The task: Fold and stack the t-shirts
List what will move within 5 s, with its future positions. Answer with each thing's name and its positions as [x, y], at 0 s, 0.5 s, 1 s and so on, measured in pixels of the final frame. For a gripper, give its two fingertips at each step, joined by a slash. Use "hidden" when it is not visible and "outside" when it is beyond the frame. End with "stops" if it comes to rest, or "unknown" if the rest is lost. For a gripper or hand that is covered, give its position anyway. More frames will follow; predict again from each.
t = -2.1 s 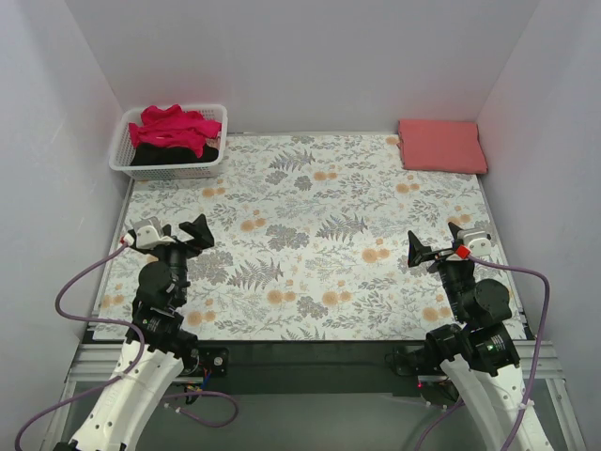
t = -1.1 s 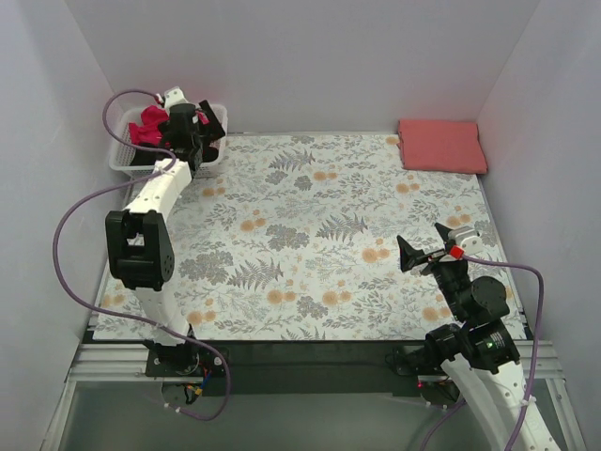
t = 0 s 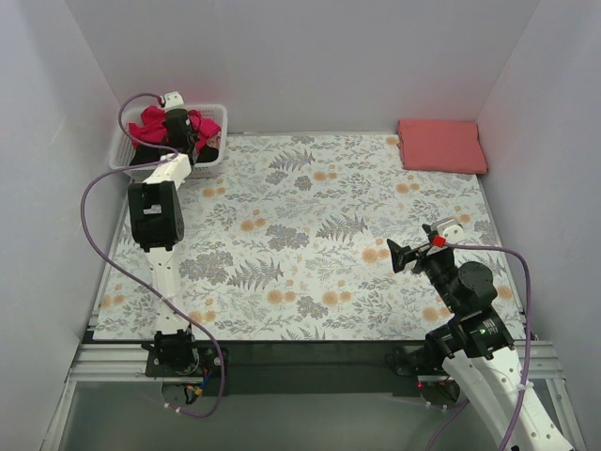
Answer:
crimson t-shirt: [175, 129] [202, 127] [258, 139] [306, 164] [312, 251] [313, 260] [313, 260] [322, 239] stops
robot's left gripper: [183, 131]/[185, 130] [167, 92]/[170, 91] [204, 81]/[208, 81] [251, 137]/[272, 138] [248, 233]/[274, 229] [258, 274]/[276, 272] [257, 286]/[275, 284] [259, 291]/[276, 290] stops
robot's right gripper: [388, 238]/[420, 225] [387, 239]/[418, 225] [387, 240]/[419, 226] [390, 237]/[423, 225] [365, 236]/[392, 227] [331, 241]/[343, 237] [326, 245]/[330, 245] [341, 150]/[341, 150] [358, 185]/[377, 179] [370, 251]/[384, 249] [385, 247]/[385, 247]

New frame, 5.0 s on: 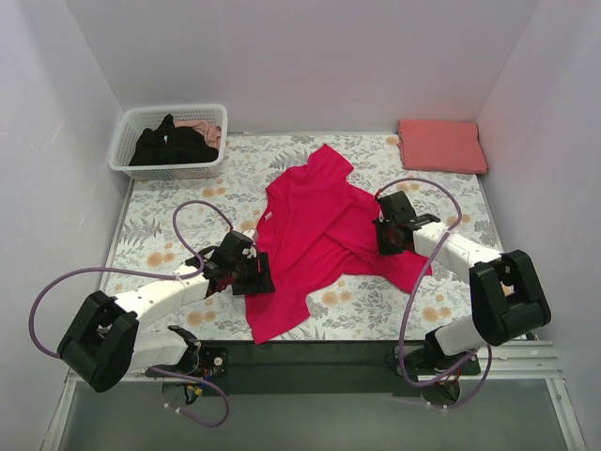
crimson t-shirt: [323, 238] [322, 236] [321, 237] [321, 237] [321, 237] [321, 237] [315, 235] [296, 231] [292, 227] stops
robot's left gripper: [257, 291]/[274, 289] [255, 291]/[272, 289] [252, 289]/[270, 287] [253, 249]/[271, 246] [247, 245]/[264, 241] [254, 242]/[259, 241] [229, 223]/[231, 223] [208, 230]/[211, 229] [202, 232]/[207, 230] [206, 210]/[230, 201] [234, 242]/[257, 239]
robot's right gripper: [383, 251]/[383, 251] [402, 172]/[422, 169] [375, 245]/[389, 244] [371, 242]/[385, 241] [375, 249]/[389, 248] [377, 251]/[391, 251] [378, 251]/[392, 251] [382, 251]/[396, 252] [392, 246]/[405, 249] [371, 222]/[385, 221] [388, 213]/[401, 214]

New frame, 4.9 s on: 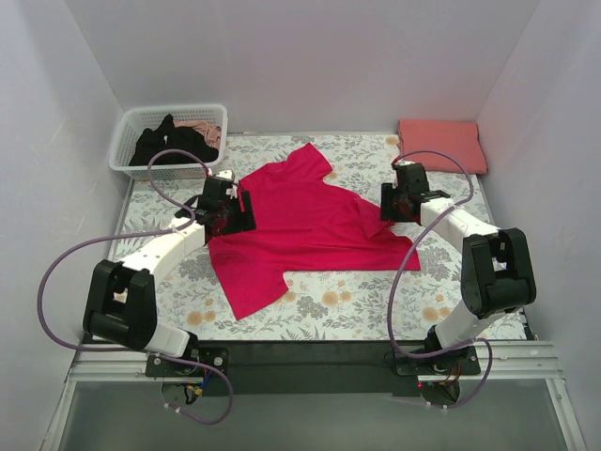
crimson t-shirt: [292, 227] [292, 227] [309, 224] [309, 224] [309, 220] [309, 211] stops
robot's left gripper: [232, 228]/[255, 224] [234, 252]/[256, 249] [231, 249]/[254, 247] [226, 239]/[244, 235] [224, 229]/[240, 224] [226, 212]/[249, 205] [244, 253]/[255, 249] [242, 282]/[251, 279] [232, 283]/[254, 276] [240, 293]/[257, 288] [242, 292]/[259, 288]
robot's right gripper: [382, 216]/[396, 217] [389, 215]/[389, 215] [396, 136]/[409, 137] [368, 219]/[380, 219] [389, 240]/[401, 243] [385, 232]/[398, 234] [302, 248]/[305, 246] [282, 272]/[283, 271] [295, 265]/[303, 261] [350, 255]/[373, 248] [370, 257]/[394, 252]

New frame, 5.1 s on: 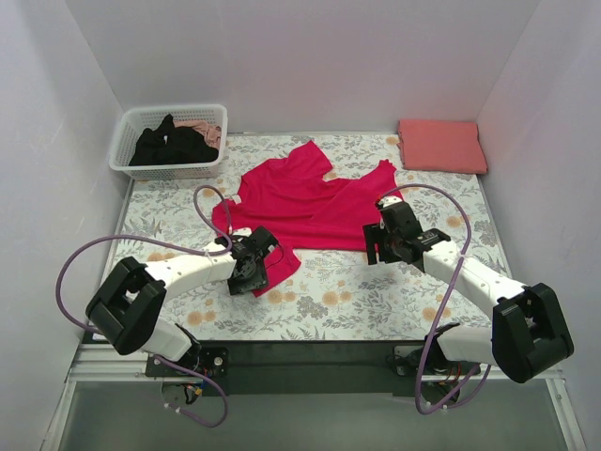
crimson t-shirt: [309, 212] [309, 212] [314, 210] [316, 209] [316, 209] [316, 209] [316, 210] [316, 208] [309, 197] [297, 174] [293, 223]
robot's left gripper: [243, 292]/[259, 288] [256, 288]/[259, 288] [233, 265]/[236, 265] [218, 247]/[220, 247] [218, 243]/[220, 242] [218, 242]/[220, 241] [221, 243]/[223, 242] [222, 243]/[224, 242] [211, 227]/[213, 226] [129, 143]/[132, 141] [61, 108]/[65, 107]
robot's right gripper: [370, 256]/[394, 252] [374, 257]/[398, 254] [403, 249]/[419, 254] [407, 253]/[417, 255] [405, 246]/[415, 249] [409, 251]/[421, 254] [405, 253]/[417, 256] [410, 253]/[410, 253] [415, 213]/[415, 213] [458, 144]/[458, 144] [495, 130]/[495, 130]

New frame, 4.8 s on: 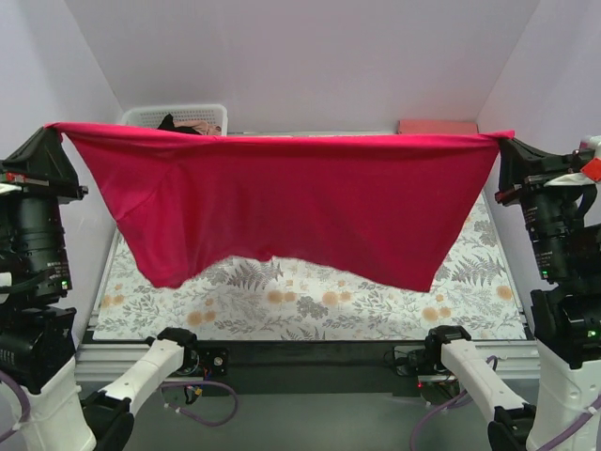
crimson t-shirt: [285, 202] [314, 271] [317, 259] [319, 256] stops
robot's left gripper: [48, 122]/[52, 121] [207, 150]/[209, 150] [232, 172]/[234, 172] [234, 159]/[236, 159] [239, 154]/[241, 154] [252, 158]/[254, 158] [257, 158]/[259, 157] [247, 146]/[268, 142] [224, 183]/[234, 180] [227, 214]/[230, 213] [219, 219]/[223, 217]
robot's right gripper: [505, 133]/[505, 133] [416, 172]/[416, 172] [407, 198]/[407, 198] [411, 177]/[411, 177] [416, 172]/[416, 172] [423, 179]/[423, 179] [424, 184]/[424, 184] [421, 175]/[435, 177] [416, 190]/[418, 190] [412, 219]/[412, 219] [417, 221]/[418, 222]

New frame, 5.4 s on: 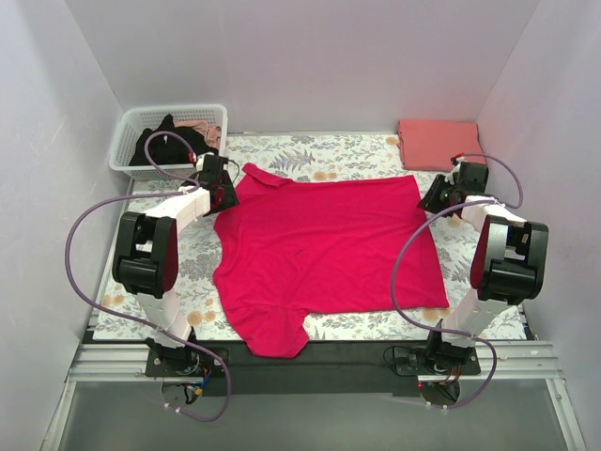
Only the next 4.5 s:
robot's left gripper: [213, 210]/[230, 204] [219, 187]/[238, 183] [225, 192]/[237, 191] [220, 185]/[232, 182] [228, 213]/[251, 208] [225, 283]/[243, 277] [221, 299]/[238, 291] [209, 252]/[232, 240] [218, 211]/[237, 205] [220, 208]/[237, 203]
robot's right gripper: [419, 205]/[424, 207] [412, 183]/[418, 184] [403, 181]/[409, 182] [386, 193]/[393, 194] [364, 243]/[377, 241] [377, 277]/[392, 275] [377, 286]/[397, 284] [375, 240]/[391, 240] [381, 203]/[395, 205] [386, 193]/[400, 194]

